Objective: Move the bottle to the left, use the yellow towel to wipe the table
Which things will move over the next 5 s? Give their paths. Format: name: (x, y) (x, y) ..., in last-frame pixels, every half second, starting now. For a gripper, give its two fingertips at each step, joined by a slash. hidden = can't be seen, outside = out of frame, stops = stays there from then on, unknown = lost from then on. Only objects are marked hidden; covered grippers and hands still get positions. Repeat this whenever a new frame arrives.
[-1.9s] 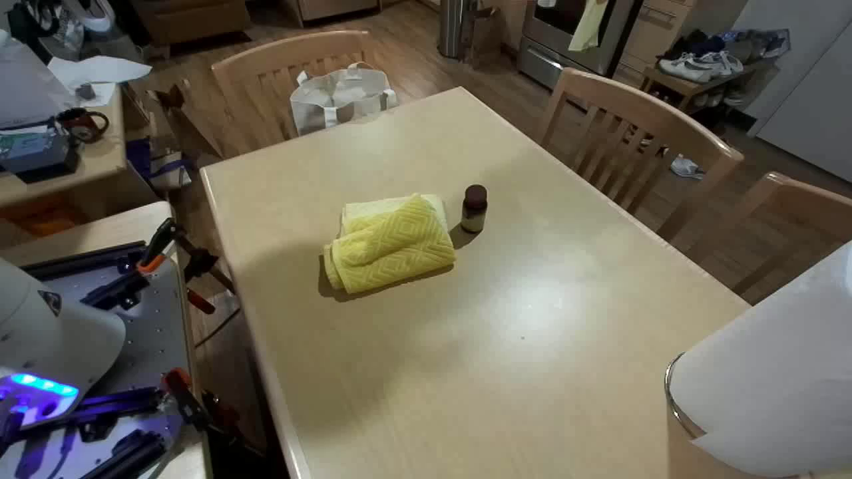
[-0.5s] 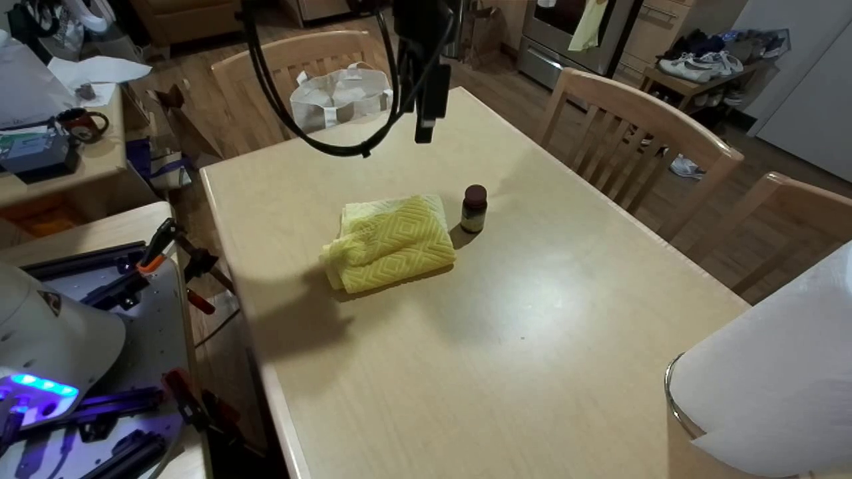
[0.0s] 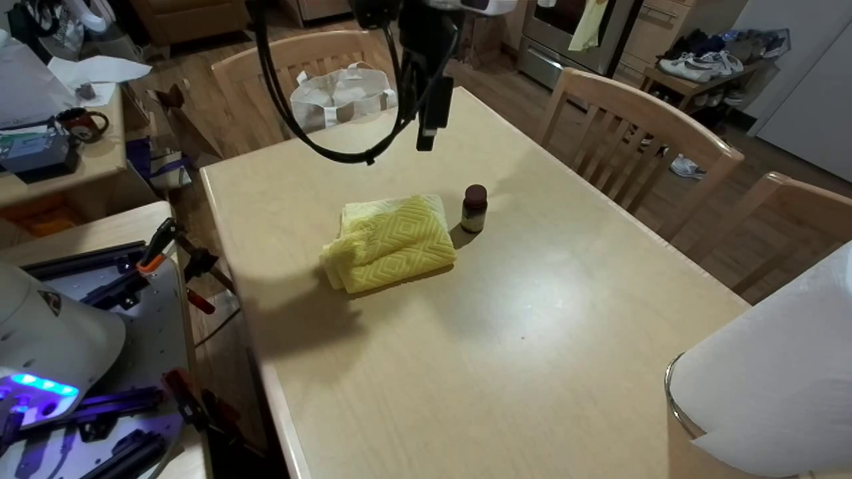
gripper: (423, 150)/(410, 123) (455, 187)/(444, 158) (461, 191)/(450, 162) (452, 190)/(436, 161) (457, 189)/(438, 162) (473, 216)/(454, 188) (473, 224)/(455, 195) (473, 224)/(455, 195) (476, 217)/(458, 188) (466, 208)/(455, 192) (470, 210)/(452, 182)

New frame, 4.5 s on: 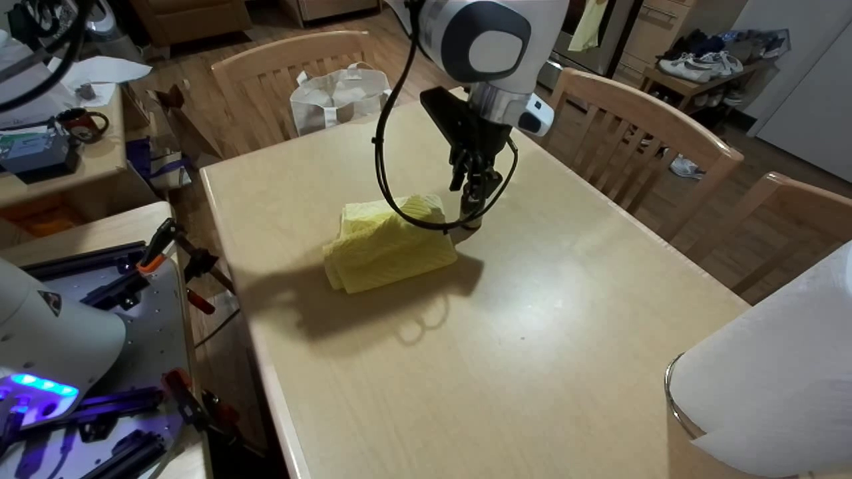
small brown bottle with dark red cap: (473, 208) (473, 206) (473, 205) (473, 204) (473, 204) (478, 194) (482, 182) (467, 195) stops
gripper: (466, 209)/(455, 192) (470, 210)/(452, 182) (468, 208)/(453, 184) (471, 202)/(459, 182) (469, 198)/(461, 186) (476, 185)/(468, 173) (479, 175)/(471, 162) (465, 188)/(457, 176) (457, 196)/(454, 192) (463, 200)/(458, 190) (481, 196)/(467, 172)

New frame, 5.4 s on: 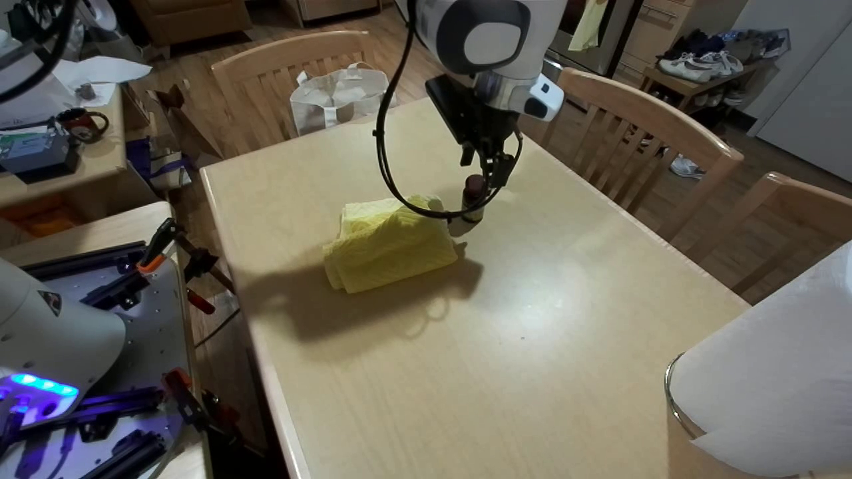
small brown bottle with dark red cap: (474, 198) (474, 198) (474, 198) (492, 192) (483, 192) (448, 179) (421, 171) (411, 166) (395, 147) (398, 132) (402, 118)
gripper: (483, 196)/(466, 167) (476, 193)/(468, 179) (476, 193)/(468, 179) (496, 187)/(487, 173) (486, 188)/(478, 173) (460, 166)/(448, 152) (426, 163)/(409, 150) (420, 161)/(402, 149) (404, 147)/(383, 140) (418, 143)/(397, 139) (409, 103)/(389, 107)

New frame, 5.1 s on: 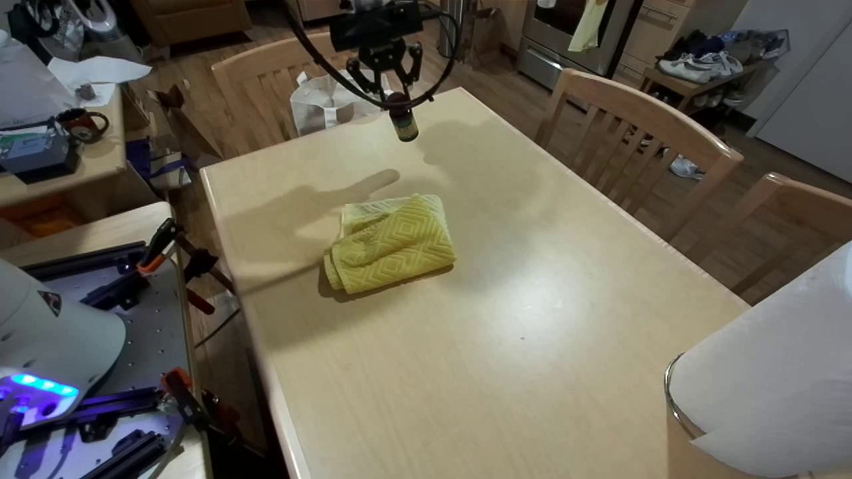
small brown bottle with dark red cap: (402, 117) (395, 121) (366, 118) (358, 129) (351, 139) (347, 145) stops
gripper: (408, 103)/(388, 108) (402, 106)/(383, 111) (374, 104)/(357, 110) (368, 108)/(354, 115) (358, 122)/(346, 129) (352, 129)/(339, 138) (369, 114)/(341, 129) (416, 108)/(377, 121) (435, 156)/(392, 159) (431, 191)/(389, 183) (400, 220)/(368, 199)

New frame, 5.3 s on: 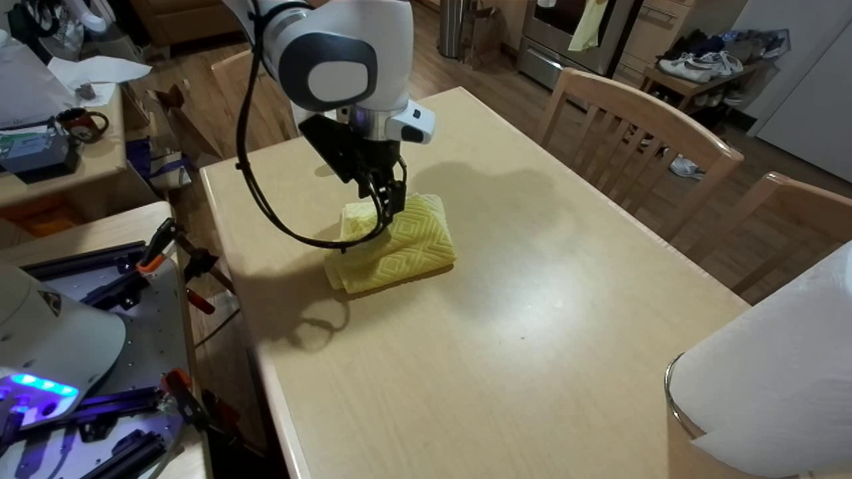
folded yellow towel: (390, 243) (390, 243) (390, 243) (390, 243) (390, 243) (390, 243) (390, 243) (403, 219) (416, 194) (429, 170) (460, 186)
gripper: (386, 222)/(365, 198) (379, 215)/(375, 203) (383, 211)/(381, 204) (394, 218)/(387, 198) (407, 217)/(398, 192) (402, 234)/(398, 206) (393, 244)/(394, 213) (387, 231)/(387, 212) (399, 206)/(398, 202) (431, 158)/(429, 156) (458, 170)/(457, 169)

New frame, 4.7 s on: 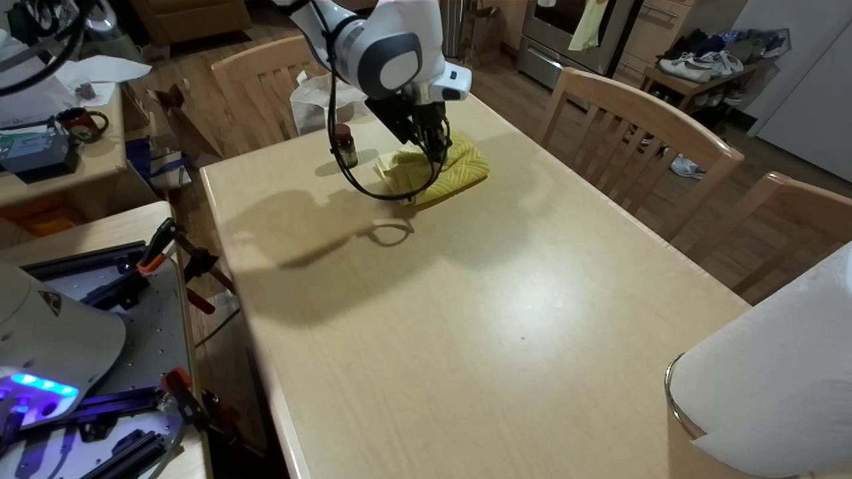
folded yellow towel: (433, 169) (474, 194) (499, 222) (484, 207) (428, 171) (433, 194) (447, 225) (446, 238) (412, 207) (395, 194) (406, 213)
gripper: (435, 162)/(433, 161) (478, 183)/(476, 181) (503, 215)/(502, 214) (488, 202)/(487, 199) (425, 156)/(423, 155) (434, 172)/(432, 170) (453, 212)/(452, 210) (450, 243)/(450, 240) (413, 191)/(412, 189) (396, 183)/(394, 181) (414, 218)/(413, 216)

